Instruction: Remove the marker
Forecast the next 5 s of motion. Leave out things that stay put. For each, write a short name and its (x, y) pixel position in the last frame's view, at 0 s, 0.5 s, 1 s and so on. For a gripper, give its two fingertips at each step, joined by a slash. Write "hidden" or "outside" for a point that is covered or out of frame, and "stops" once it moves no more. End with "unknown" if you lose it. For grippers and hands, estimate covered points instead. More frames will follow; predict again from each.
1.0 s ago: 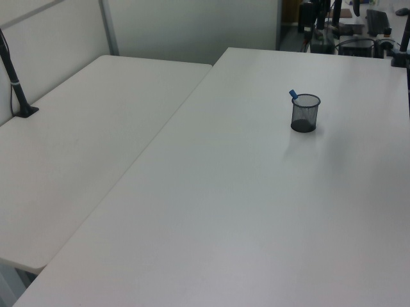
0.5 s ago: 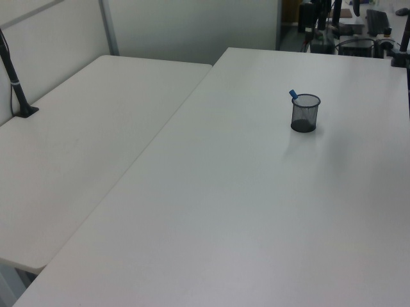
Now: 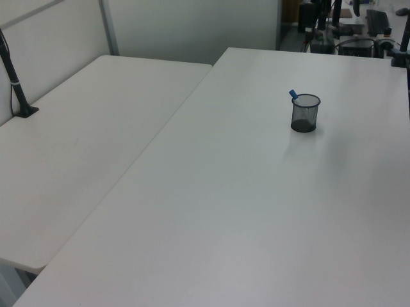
white marker with blue cap: (302, 107) (302, 107) (302, 107) (302, 107) (302, 107) (302, 107) (302, 107) (302, 107) (302, 107) (301, 95) (302, 79)
gripper: (320, 31)/(309, 40) (317, 35)/(306, 43) (315, 42)/(305, 50) (310, 52)/(300, 59) (303, 70)/(295, 77) (299, 87)/(294, 94) (296, 89)/(293, 93) (295, 90)/(293, 94) (294, 91)/(293, 93) (294, 81)/(293, 83) (296, 62)/(295, 64)

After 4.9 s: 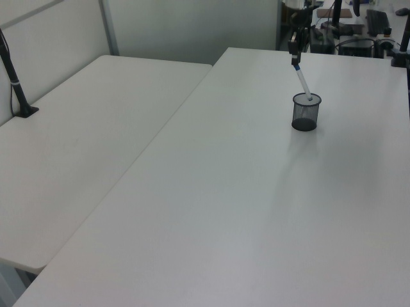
white marker with blue cap: (302, 80) (302, 75) (313, 85) (315, 111) (318, 133) (316, 151) (312, 155) (311, 149) (311, 148) (311, 151) (311, 145)
gripper: (296, 64)/(295, 66) (296, 57)/(294, 58) (304, 67)/(303, 68) (303, 94)/(303, 95) (301, 120)/(302, 122) (297, 141)/(298, 143) (292, 146)/(292, 153) (288, 119)/(285, 133) (302, 63)/(294, 75) (317, 32)/(306, 42) (315, 41)/(303, 51)

